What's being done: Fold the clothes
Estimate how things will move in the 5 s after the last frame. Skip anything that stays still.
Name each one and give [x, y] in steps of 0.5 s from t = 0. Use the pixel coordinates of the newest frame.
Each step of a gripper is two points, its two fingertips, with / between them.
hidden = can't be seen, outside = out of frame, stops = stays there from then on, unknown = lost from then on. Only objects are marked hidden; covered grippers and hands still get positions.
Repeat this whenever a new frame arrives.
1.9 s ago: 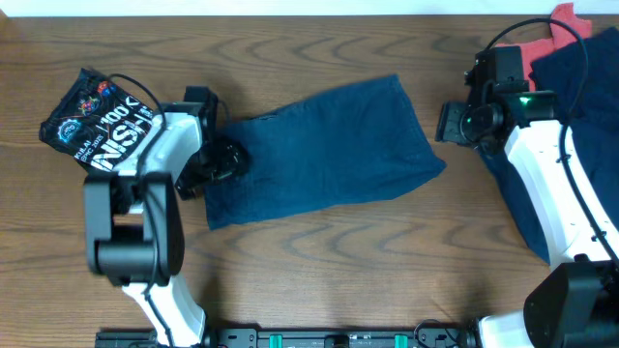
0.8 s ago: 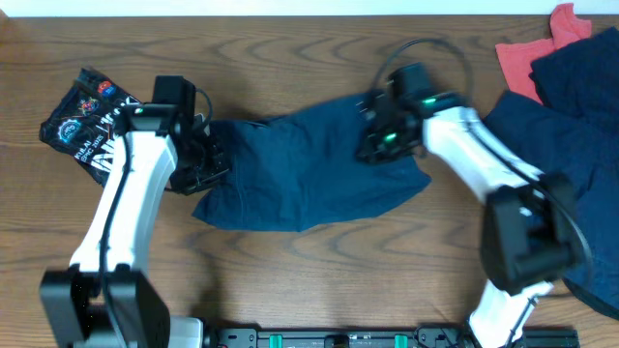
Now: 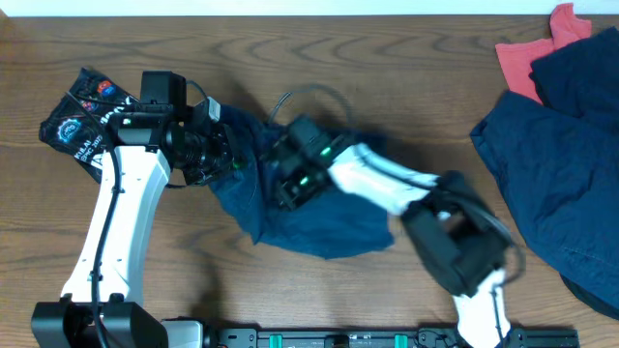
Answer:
navy blue shorts: [302, 185] [304, 184] [321, 174] [335, 189] [336, 193] [336, 192] [339, 186] [341, 180] [341, 180] [354, 185] [289, 143]
robot's left gripper: [243, 161]/[245, 160] [243, 159]/[244, 158] [301, 146]/[302, 146] [338, 175]/[361, 173] [300, 156]/[325, 153] [276, 161]/[301, 158] [273, 225]/[296, 220] [269, 160]/[310, 156] [261, 146]/[295, 147] [292, 173]/[301, 172] [283, 199]/[284, 199]
robot's right gripper: [274, 201]/[283, 195] [361, 173]/[367, 171] [361, 180]/[365, 179] [365, 184]/[365, 184] [412, 145]/[427, 143] [359, 192]/[372, 188] [365, 203]/[381, 199] [395, 121]/[420, 118] [406, 132]/[445, 126] [408, 139]/[446, 133] [410, 142]/[447, 136]

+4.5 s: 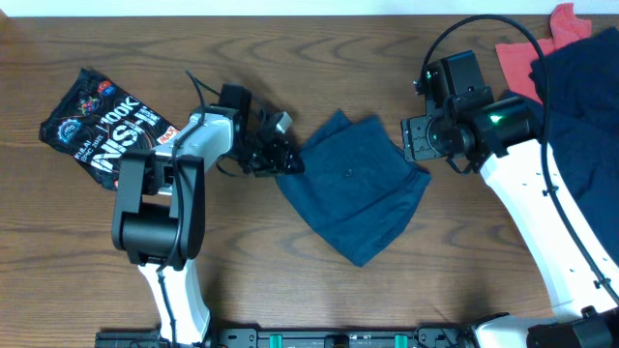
navy blue shorts: [354, 185] [289, 143] [224, 102] [161, 95] [108, 110] [96, 120] [87, 128] stops
robot's left gripper: [292, 173]/[301, 172] [283, 199]/[284, 199] [202, 129]/[203, 129] [67, 93]/[69, 92] [40, 146]/[76, 121] [61, 113]/[106, 82] [161, 136]/[214, 129] [174, 195]/[229, 200] [175, 250]/[228, 254] stops
robot's right gripper: [408, 139]/[446, 133] [410, 142]/[447, 136] [410, 141]/[447, 136] [411, 143]/[447, 138] [411, 143]/[448, 138] [405, 104]/[457, 101] [442, 105]/[498, 108] [473, 204]/[532, 214] [476, 240]/[535, 251] [479, 228]/[537, 238] [465, 190]/[521, 191]

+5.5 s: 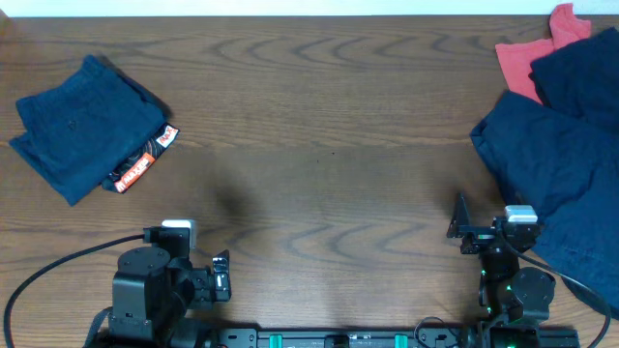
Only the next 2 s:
robot's left gripper: [175, 250]/[228, 254] [175, 250]/[228, 254] [175, 250]/[228, 254] [176, 252]/[229, 256] [169, 218]/[223, 224]

